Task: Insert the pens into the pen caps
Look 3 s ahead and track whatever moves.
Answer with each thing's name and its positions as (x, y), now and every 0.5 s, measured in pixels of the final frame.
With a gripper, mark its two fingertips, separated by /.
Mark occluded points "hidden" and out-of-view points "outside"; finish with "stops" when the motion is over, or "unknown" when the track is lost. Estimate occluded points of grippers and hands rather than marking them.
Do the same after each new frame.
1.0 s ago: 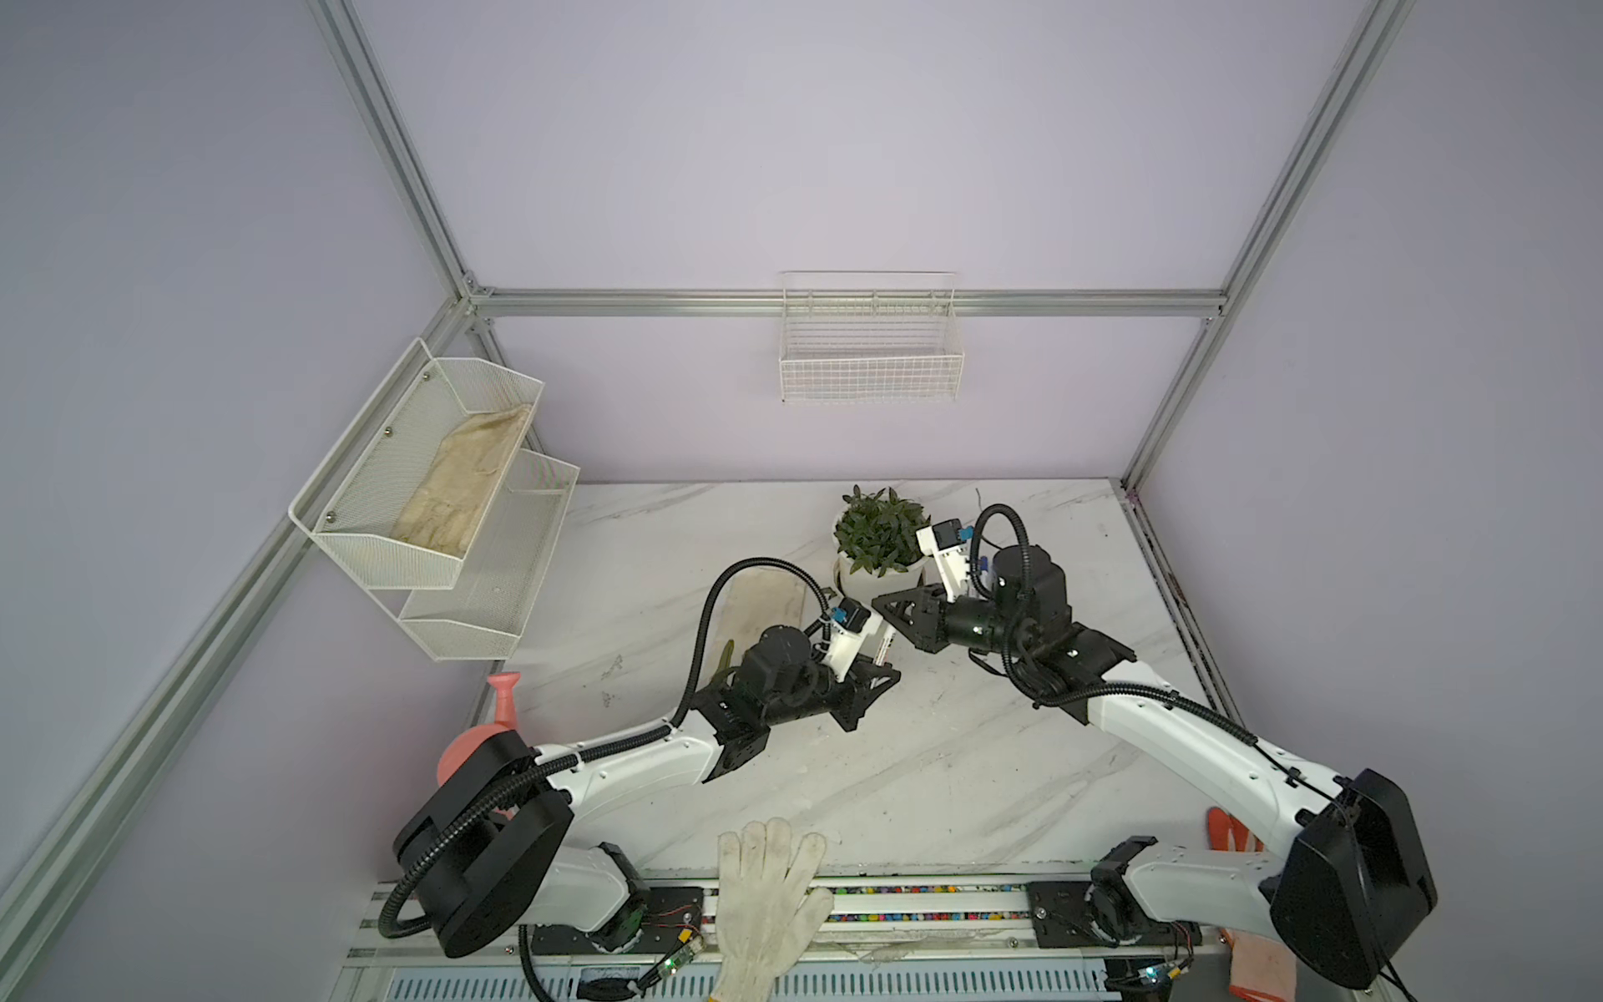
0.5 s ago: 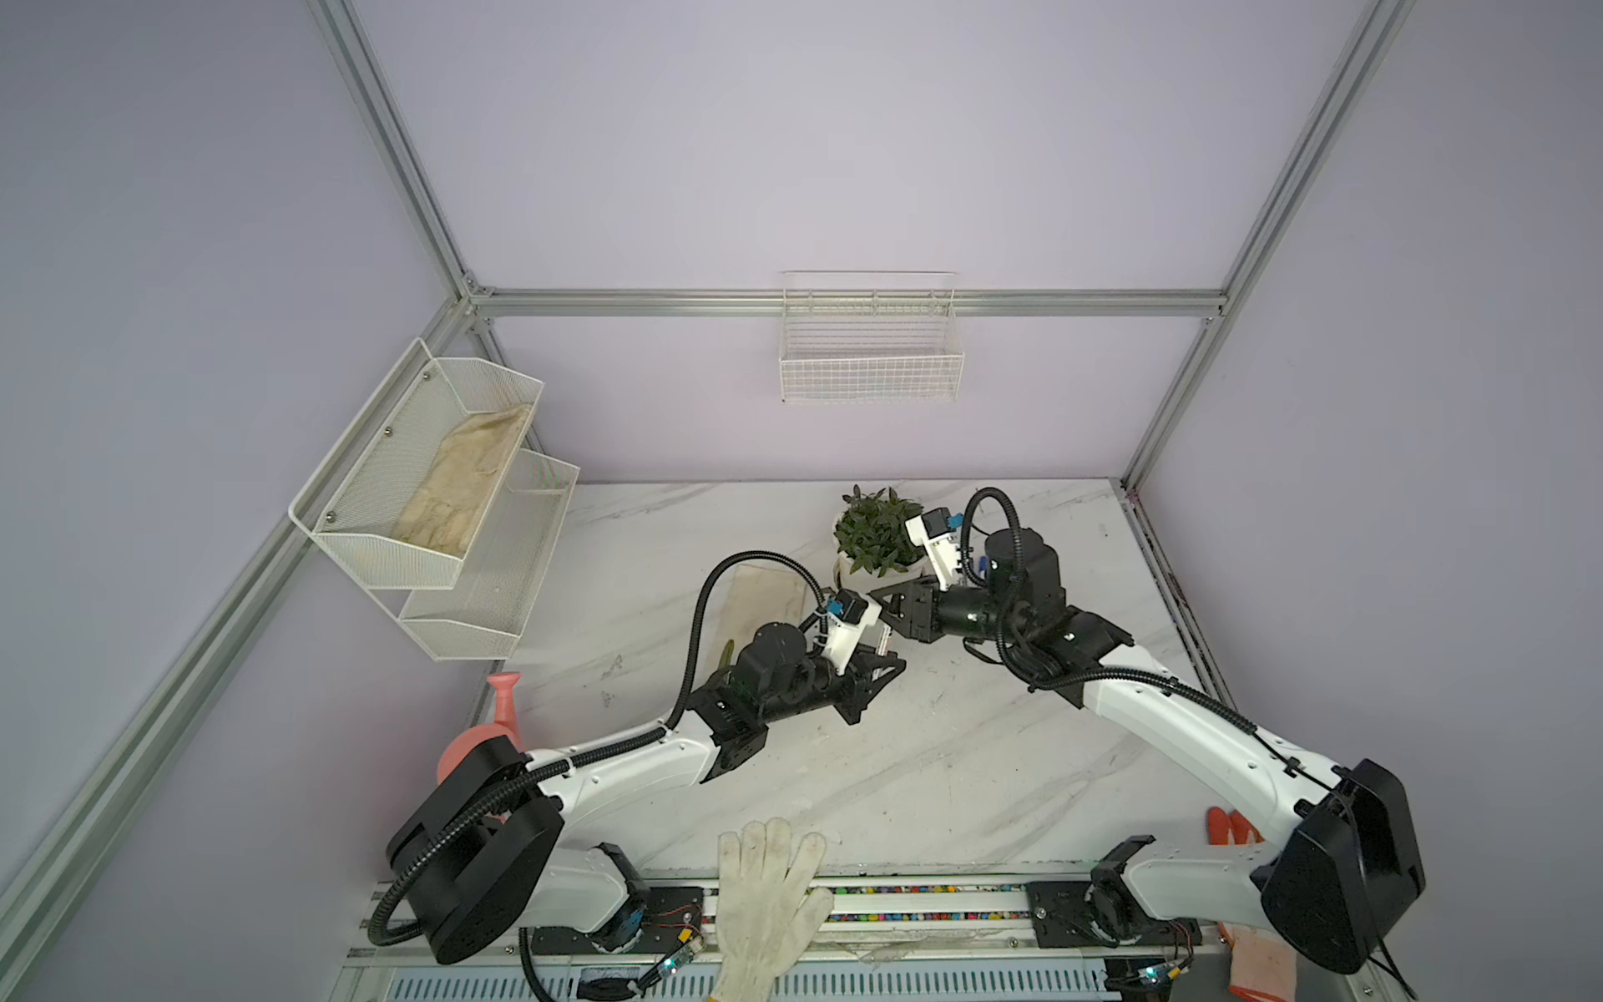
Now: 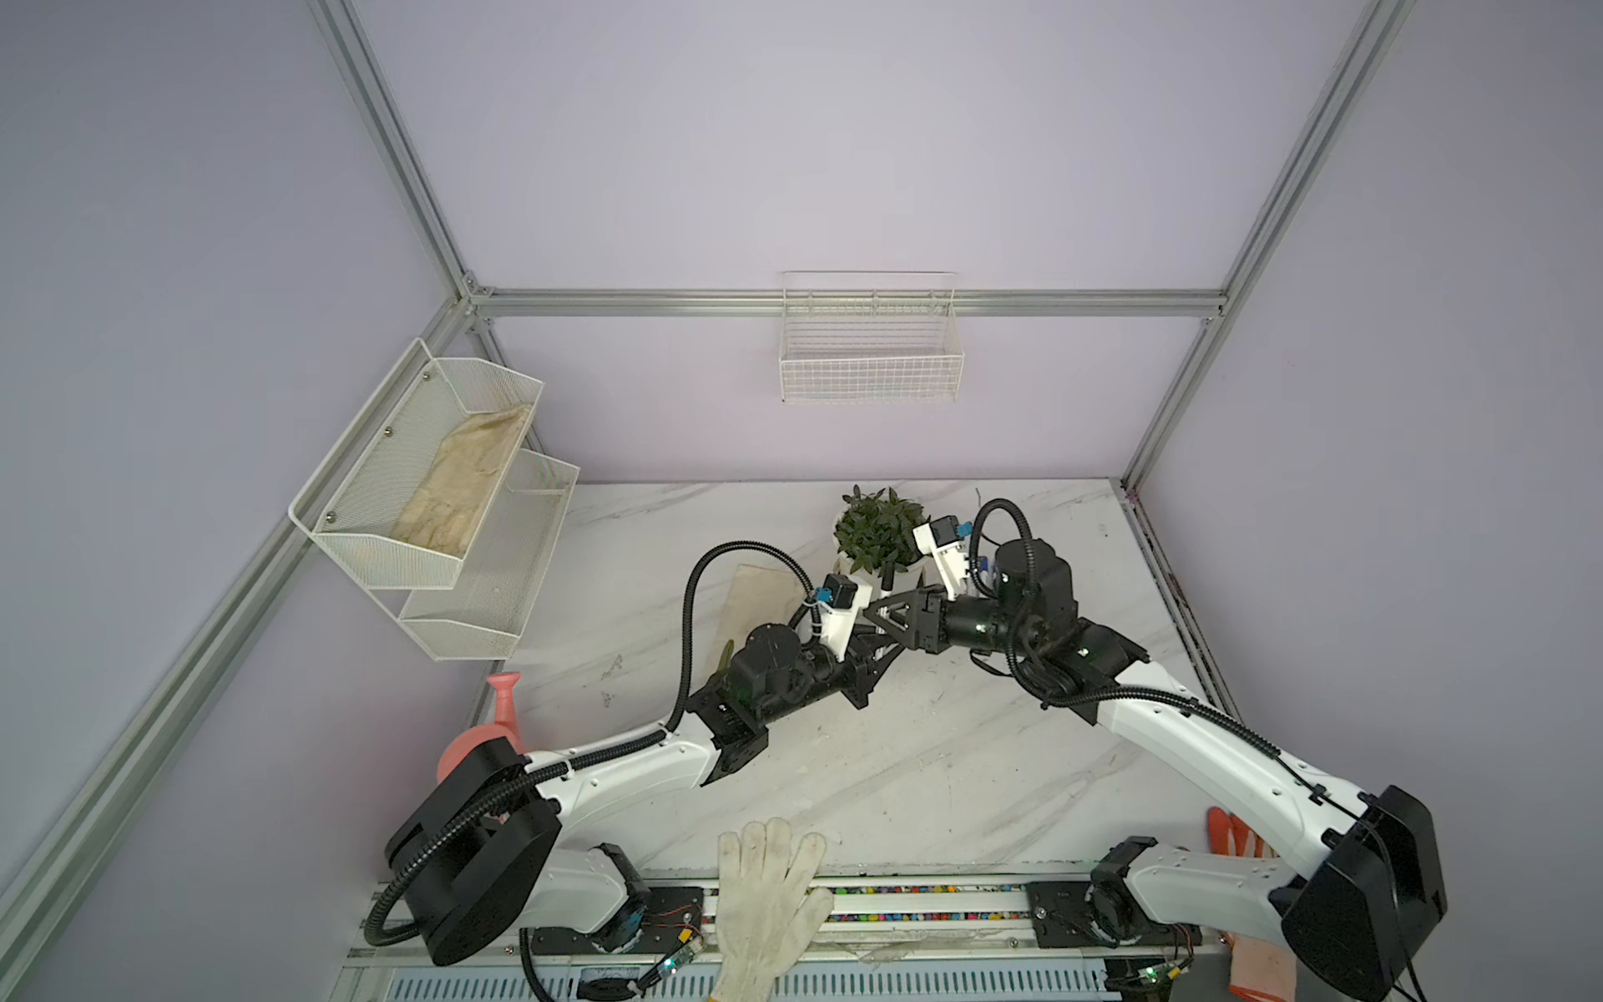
white marker pen: (882, 636) (929, 620) (976, 604) (1004, 594) stops
black pen cap: (872, 616) hidden hidden hidden (1012, 571) stops
robot's left gripper: (902, 634)/(907, 639) (888, 625)/(916, 644) (792, 621)/(850, 631) (725, 650)/(789, 646) (710, 647)/(775, 641) (612, 621)/(680, 604) (592, 642)/(655, 630)
robot's right gripper: (865, 609)/(877, 605) (888, 593)/(893, 593) (1011, 562)/(1018, 567) (1019, 585)/(1026, 589) (1003, 588)/(1025, 599) (1069, 552)/(1126, 583) (1015, 607)/(1074, 612)

